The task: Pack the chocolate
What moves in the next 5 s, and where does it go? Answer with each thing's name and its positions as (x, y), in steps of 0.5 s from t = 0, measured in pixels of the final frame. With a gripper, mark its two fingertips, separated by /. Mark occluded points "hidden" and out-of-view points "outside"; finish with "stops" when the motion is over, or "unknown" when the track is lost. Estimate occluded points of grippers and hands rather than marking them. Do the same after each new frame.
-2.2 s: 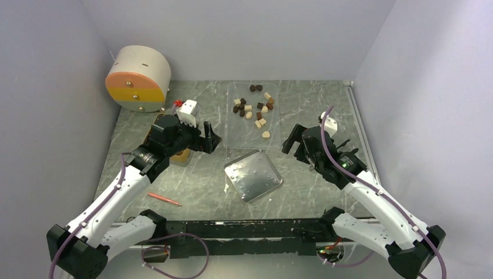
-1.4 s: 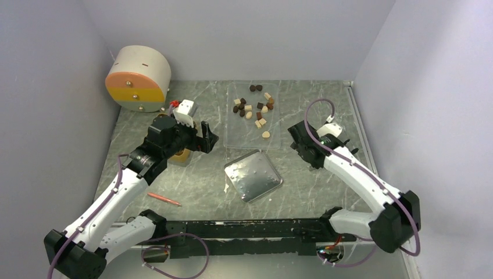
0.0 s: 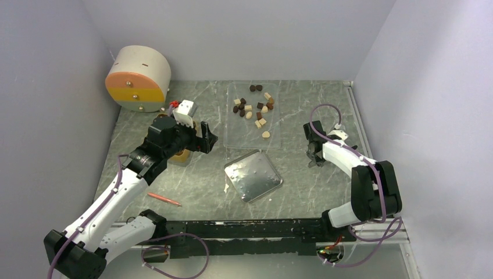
metal tongs with black tips: (334, 154) (334, 154) (333, 153) (317, 146) (273, 131) (225, 152) (205, 164) (201, 166) stops
robot's left gripper: (197, 131)/(217, 137) (197, 131)/(216, 137) (197, 131)/(216, 137) (190, 130)/(210, 134) (190, 132)/(209, 132) (161, 120)/(183, 118) (152, 126)/(175, 122) (161, 129)/(185, 126) (186, 144)/(207, 144) (196, 169)/(212, 169) (198, 171)/(212, 171)
robot's right gripper: (316, 158)/(319, 161) (316, 157)/(320, 160) (315, 158)/(318, 161) (314, 152)/(314, 152) (274, 147)/(274, 148) (227, 171)/(227, 171) (204, 179)/(206, 179) (204, 175)/(224, 176) (243, 165)/(264, 169) (255, 165)/(276, 168) (259, 164)/(280, 167)

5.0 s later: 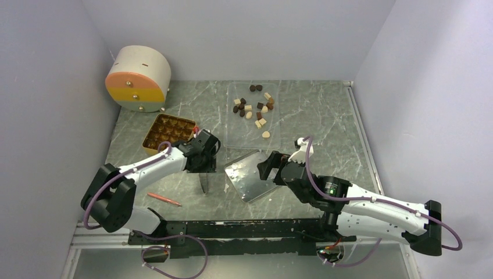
metal tongs with black tips: (201, 166) (201, 166) (201, 166) (201, 165) (201, 161) (202, 157) (209, 148) (217, 143) (221, 150) (225, 157) (227, 154)
robot's left gripper: (198, 171)/(212, 170) (195, 171)/(209, 170) (196, 171)/(209, 170) (197, 173)/(209, 172) (197, 172)/(207, 171) (199, 164)/(206, 164) (205, 154)/(213, 155) (211, 146)/(219, 148) (223, 156)/(228, 160) stops
robot's right gripper: (259, 164)/(280, 167) (260, 165)/(281, 168) (260, 165)/(281, 168) (260, 165)/(281, 168) (260, 165)/(281, 168) (260, 166)/(280, 169) (250, 171)/(267, 171) (252, 170)/(261, 170) (243, 148)/(243, 148) (237, 140)/(237, 140) (241, 145)/(241, 145)

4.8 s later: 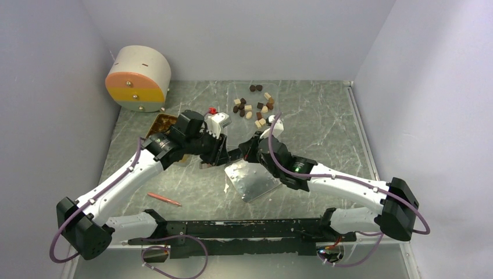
metal tongs with black tips: (228, 156) (225, 150) (228, 138) (240, 134) (249, 136) (253, 138) (254, 139) (247, 133) (240, 127) (205, 121) (167, 117)
round white chocolate: hidden (266, 134) (266, 134) (266, 134) hidden hidden (266, 134) (258, 126) (250, 118) hidden hidden
robot's left gripper: (225, 157)/(230, 160) (221, 153)/(226, 156) (223, 139)/(230, 142) (235, 132)/(242, 135) (245, 137)/(252, 140) (248, 140)/(255, 143) (250, 142)/(254, 144) (249, 141)/(254, 143) (241, 130)/(245, 132) (200, 118)/(205, 118) (164, 123)/(169, 121)
robot's right gripper: (240, 145)/(241, 145) (241, 145)/(257, 147) (273, 141)/(291, 148) (283, 143)/(301, 151) (285, 143)/(302, 151) (286, 143)/(303, 151) (286, 144)/(303, 152) (285, 145)/(302, 153) (284, 145)/(301, 153) (282, 147)/(299, 154) (280, 148)/(298, 155)

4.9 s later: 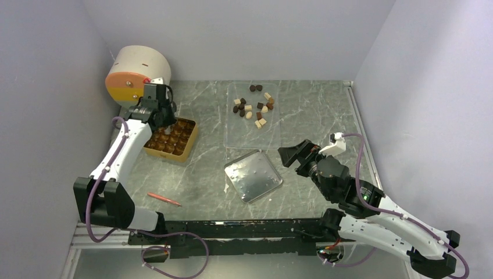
metal tongs with black tips: (167, 116) (163, 120) (161, 122) (162, 123) (172, 121) (187, 117) (215, 123) (232, 128) (243, 130) (246, 131) (238, 127)
robot's left gripper: (167, 121)/(172, 120) (159, 128)/(164, 126) (159, 129)/(165, 127) (158, 130)/(167, 126) (162, 128)/(169, 125) (183, 121)/(190, 120) (211, 127)/(218, 128) (226, 130)/(233, 133) (236, 129)/(243, 133) (240, 132)/(247, 136) (241, 132)/(245, 135)

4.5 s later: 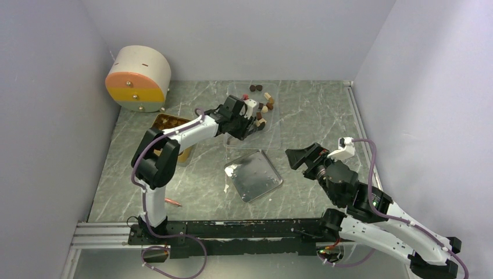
metal tongs with black tips: (246, 131) (237, 127) (228, 123) (216, 120) (189, 123) (173, 127) (172, 128) (178, 125) (192, 120) (208, 117) (232, 127)
rectangular white chocolate: (258, 124) hidden hidden hidden hidden hidden hidden hidden hidden hidden (171, 124)
robot's left gripper: (240, 132)/(247, 136) (241, 132)/(245, 135) (235, 124)/(239, 126) (208, 121)/(212, 122) (178, 123)/(183, 123) (169, 129)/(174, 129) (167, 131)/(175, 130) (167, 132)/(176, 130) (177, 124)/(185, 123) (206, 121)/(214, 122) (234, 132)/(241, 134)

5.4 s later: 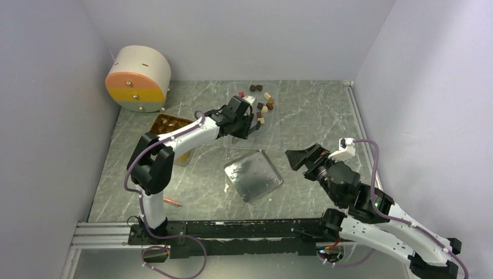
metal tongs with black tips: (246, 129) (250, 128) (252, 128) (252, 129) (252, 130) (250, 129) (250, 129) (250, 129) (244, 127) (230, 121) (213, 116)
robot's left gripper: (241, 133)/(248, 135) (245, 131)/(252, 134) (248, 130)/(255, 133) (247, 131)/(254, 134) (247, 133)/(253, 135) (244, 136)/(251, 138) (247, 130)/(254, 132) (245, 132)/(252, 135) (246, 133)/(250, 135) (239, 127)/(243, 129) (201, 119)/(205, 119)

